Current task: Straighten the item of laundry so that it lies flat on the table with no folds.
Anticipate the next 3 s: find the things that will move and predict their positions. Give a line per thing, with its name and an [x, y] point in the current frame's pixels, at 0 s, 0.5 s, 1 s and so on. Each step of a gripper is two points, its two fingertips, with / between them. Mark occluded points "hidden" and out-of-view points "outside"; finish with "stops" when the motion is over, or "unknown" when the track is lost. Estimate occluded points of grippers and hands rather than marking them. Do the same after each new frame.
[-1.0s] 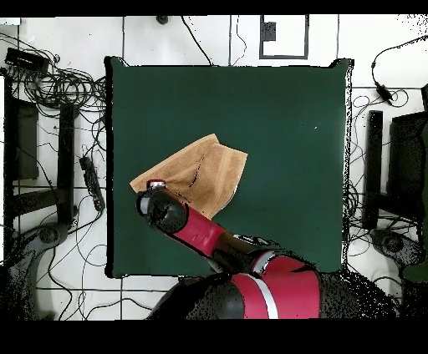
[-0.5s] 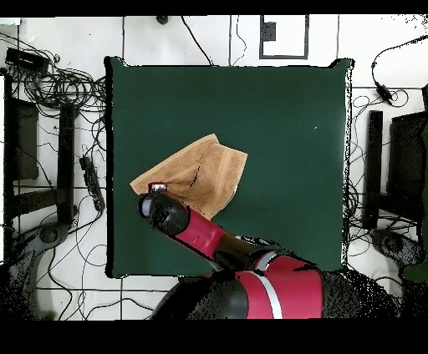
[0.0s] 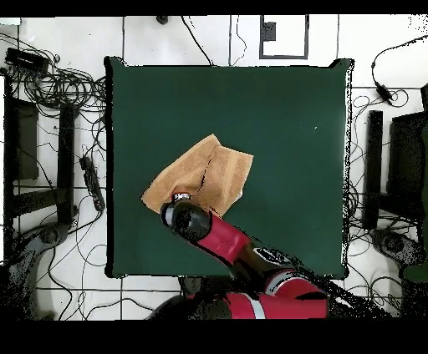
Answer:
tan towel: [199, 183] [199, 186] [201, 188] [201, 188] [201, 188] [203, 190] [204, 192]
gripper: [182, 199]/[182, 211] [211, 210]/[212, 222] [220, 215]/[222, 227] [220, 216]/[221, 221] [220, 218]/[220, 218] [221, 219]/[221, 219] [229, 227]/[229, 227]

